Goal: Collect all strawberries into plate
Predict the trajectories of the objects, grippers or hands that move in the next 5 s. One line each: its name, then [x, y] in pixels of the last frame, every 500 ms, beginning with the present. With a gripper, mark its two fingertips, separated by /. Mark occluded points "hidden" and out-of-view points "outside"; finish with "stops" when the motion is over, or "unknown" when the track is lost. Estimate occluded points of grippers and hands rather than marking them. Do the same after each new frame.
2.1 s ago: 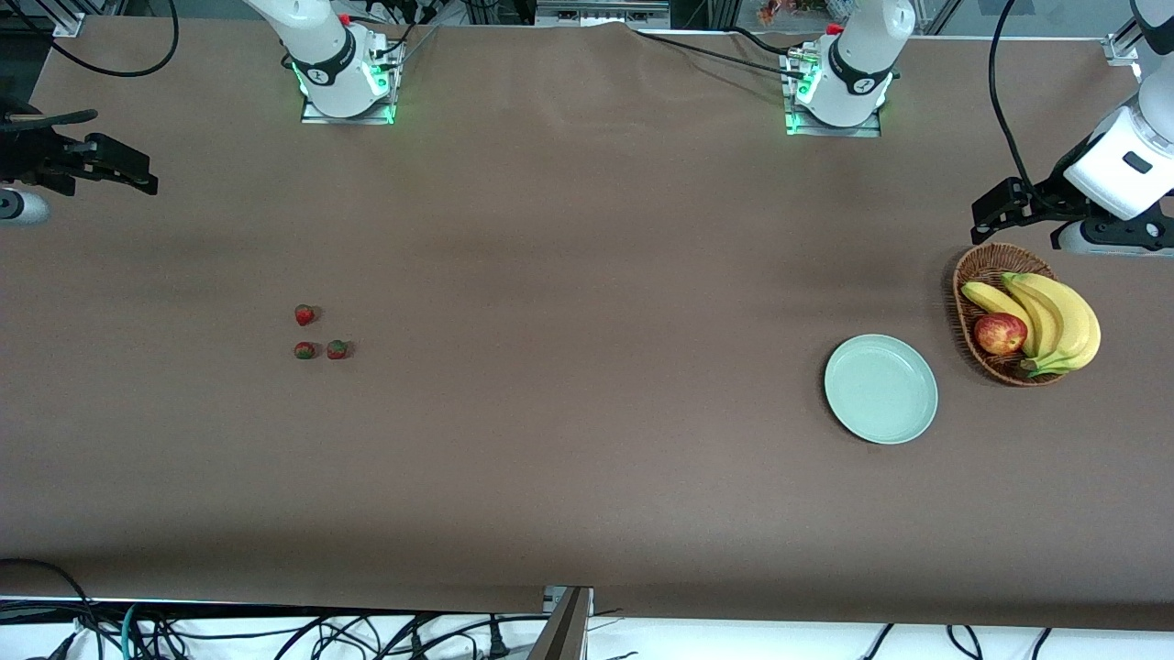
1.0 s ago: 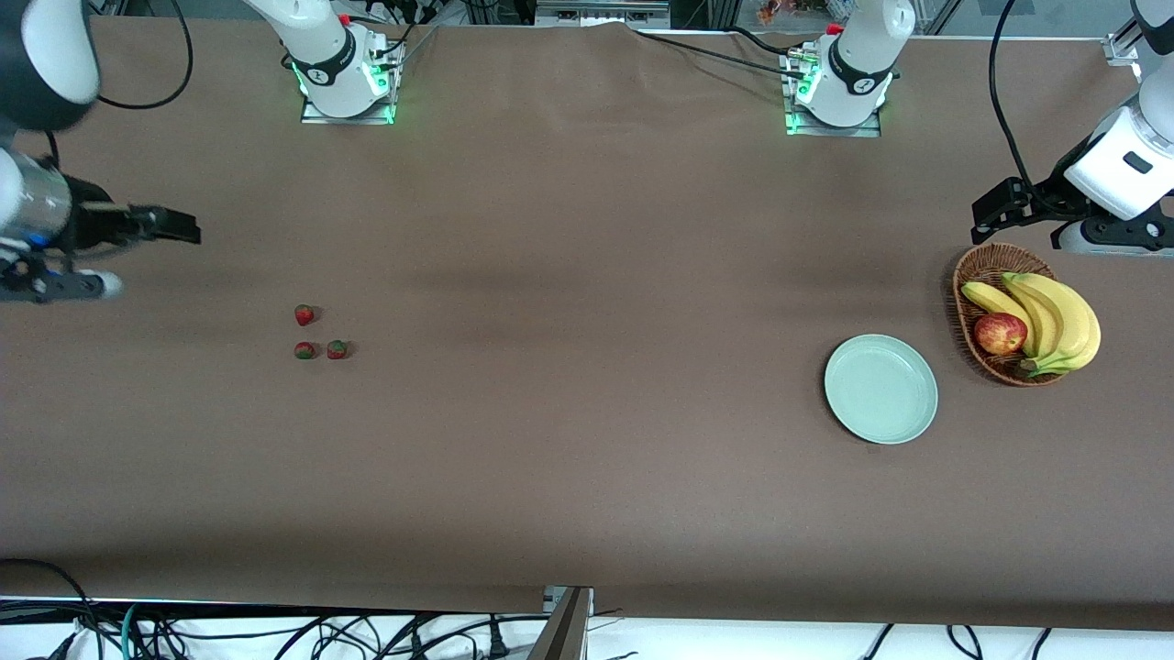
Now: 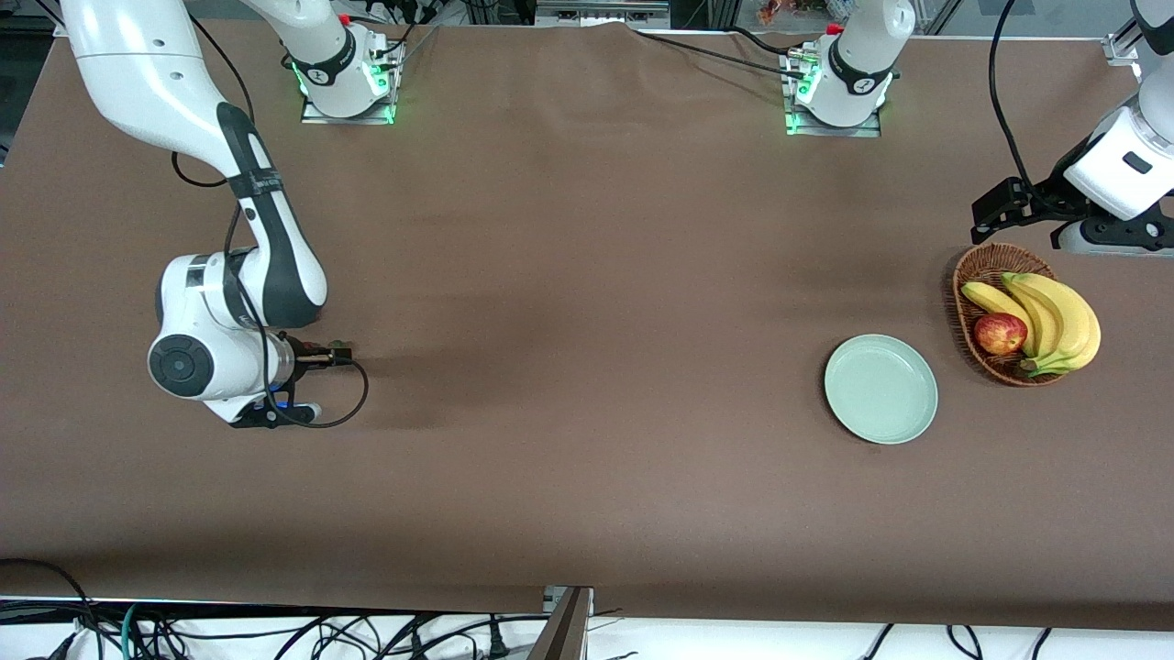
red strawberry with green top: [338, 348] hidden hidden hidden hidden hidden hidden hidden [639, 348] stops
robot's left gripper: [972, 240]/[1046, 243] [972, 240]/[1046, 243] [972, 240]/[1046, 243] [972, 240]/[1046, 243] [972, 240]/[1045, 243] [971, 240]/[1045, 243] [971, 240]/[1045, 243] [971, 240]/[1045, 243] [969, 240]/[1043, 243] [862, 274]/[923, 285] [711, 324]/[764, 330]
robot's right gripper: [290, 360]/[340, 357] [302, 361]/[351, 358] [312, 358]/[360, 354] [320, 353]/[359, 351] [337, 350]/[354, 349] [430, 345]/[446, 346] [593, 329]/[608, 333] [629, 327]/[650, 332] [561, 336]/[610, 341] [361, 353]/[414, 353] [277, 361]/[326, 355]

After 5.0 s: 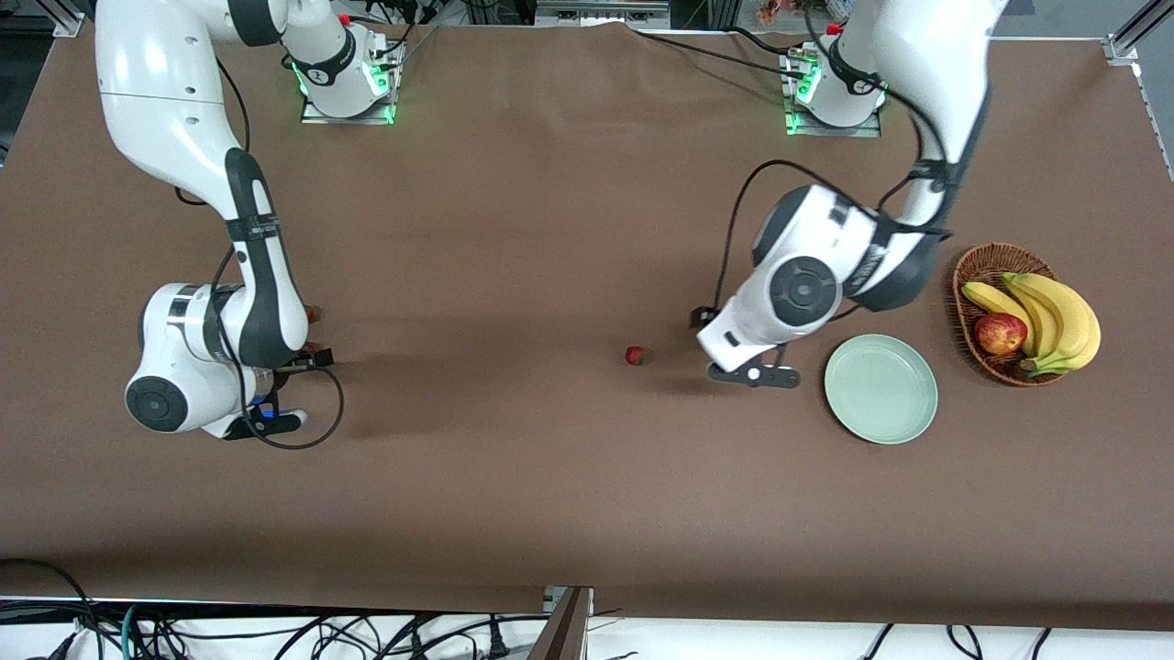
robot's left gripper: [707, 327]/[760, 332] [629, 357]/[675, 345] [621, 367]/[659, 353] [631, 364]/[645, 358] [665, 370]/[679, 365] [794, 384]/[811, 385] [863, 382]/[878, 390] [852, 379]/[887, 400] [829, 374]/[874, 401] [809, 372]/[855, 395] [808, 372]/[854, 394]
robot's right gripper: [276, 361]/[324, 354] [278, 363]/[325, 355] [281, 355]/[325, 346] [296, 350]/[311, 347] [318, 346]/[334, 343] [424, 336]/[439, 338] [556, 333]/[570, 339] [647, 326]/[660, 332] [641, 327]/[672, 339] [500, 337]/[549, 346] [338, 346]/[390, 346]

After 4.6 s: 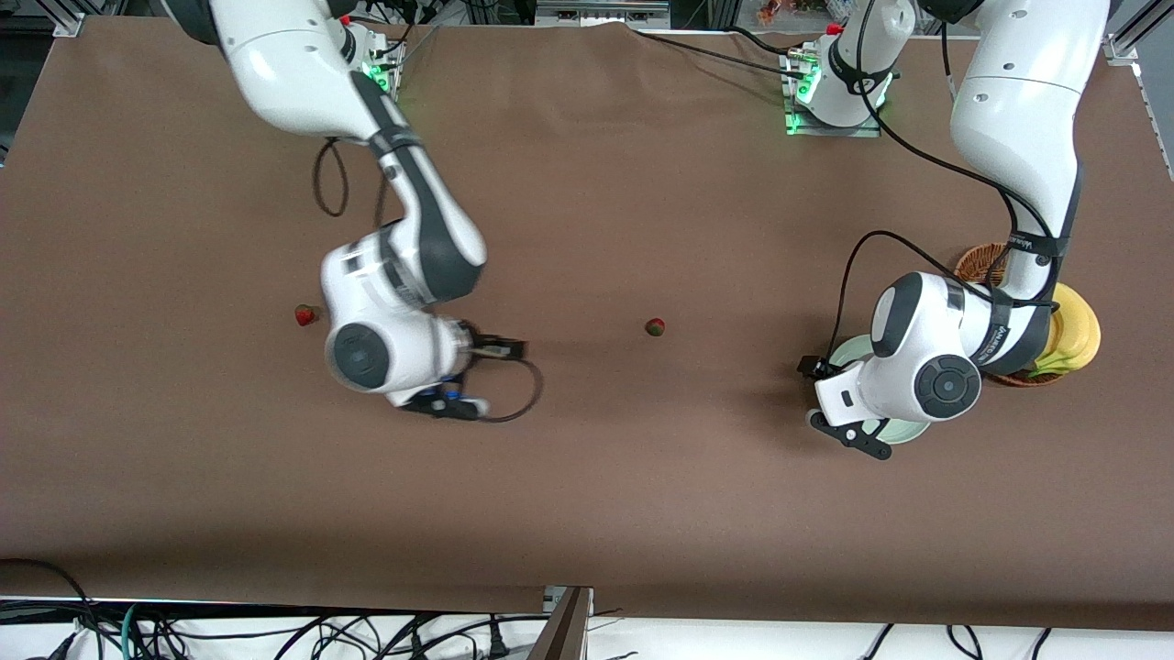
robot's left gripper: [809, 372]/[855, 394] [805, 372]/[853, 393] [708, 362]/[758, 364] [645, 345]/[692, 333] [651, 351]/[697, 337] [650, 350]/[696, 336] [629, 334]/[673, 318] [629, 325]/[666, 313] [643, 326]/[658, 320] [646, 334]/[660, 329] [678, 355]/[693, 351]
robot's right gripper: [463, 339]/[513, 346] [324, 345]/[375, 344] [277, 338]/[328, 333] [268, 339]/[316, 333] [269, 326]/[315, 320] [272, 319]/[316, 314] [282, 317]/[313, 313] [292, 315]/[308, 313] [305, 325]/[320, 323] [364, 326]/[380, 326] [420, 324]/[435, 327]

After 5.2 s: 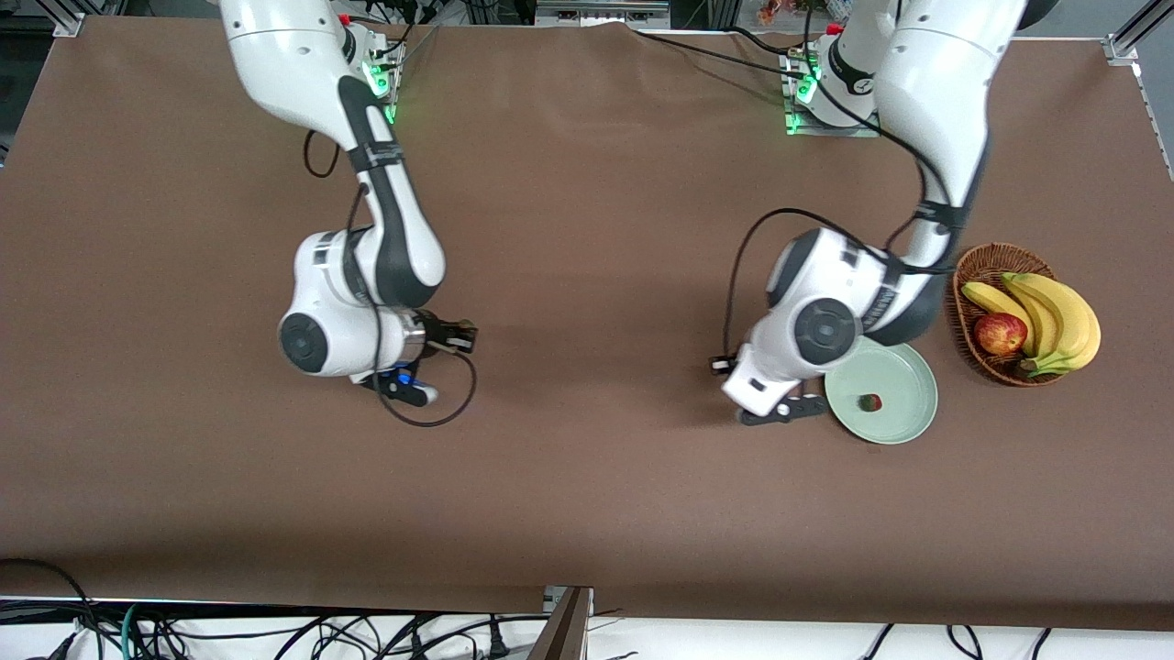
robot's left gripper: [730, 368]/[746, 365] [835, 384]/[851, 387] [835, 379]/[870, 389] [811, 377]/[860, 388] [750, 368]/[800, 367] [663, 341]/[713, 334] [654, 342]/[701, 334] [652, 344]/[697, 337] [663, 344]/[690, 340] [670, 347]/[686, 344] [722, 364]/[741, 361]
robot's right gripper: [458, 328]/[472, 333] [571, 336]/[584, 344] [649, 341]/[661, 348] [654, 335]/[681, 347] [584, 346]/[630, 359] [425, 343]/[477, 344] [281, 331]/[341, 323] [190, 291]/[255, 279] [95, 210]/[170, 201] [74, 178]/[149, 171] [95, 178]/[168, 176]

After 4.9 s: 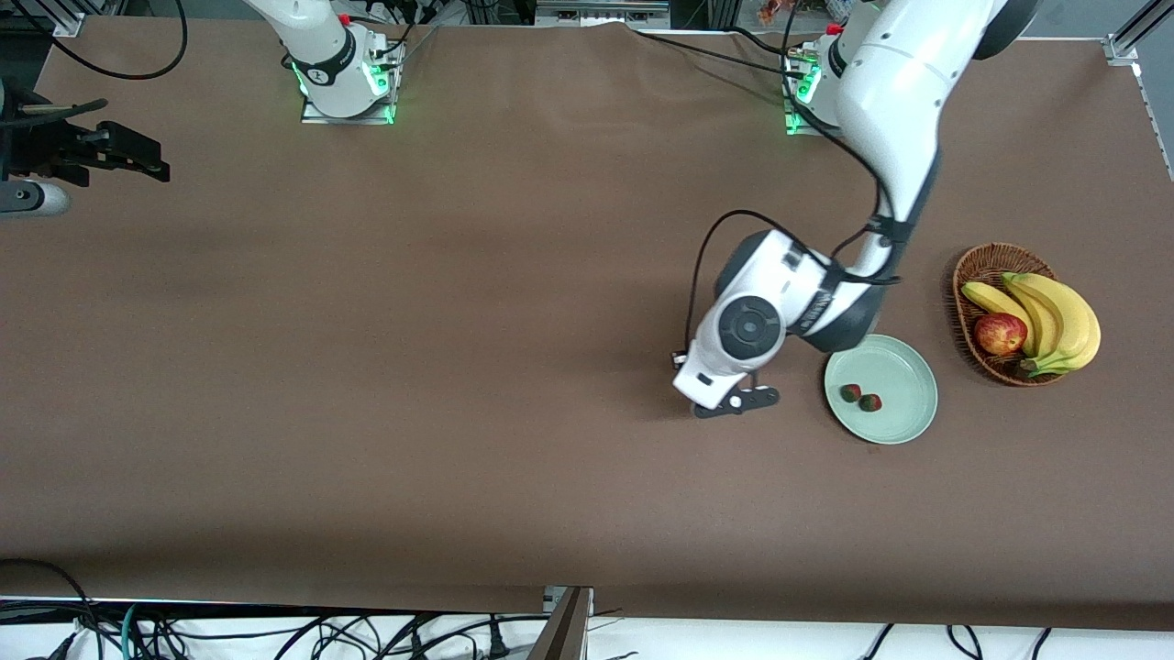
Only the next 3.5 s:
robot's left gripper: [698, 360]/[715, 357] [804, 378]/[823, 379] [883, 385]/[901, 391] [864, 375]/[891, 386] [867, 380]/[921, 404] [962, 333]/[1042, 356] [968, 262]/[1044, 273] [960, 241]/[1035, 252]

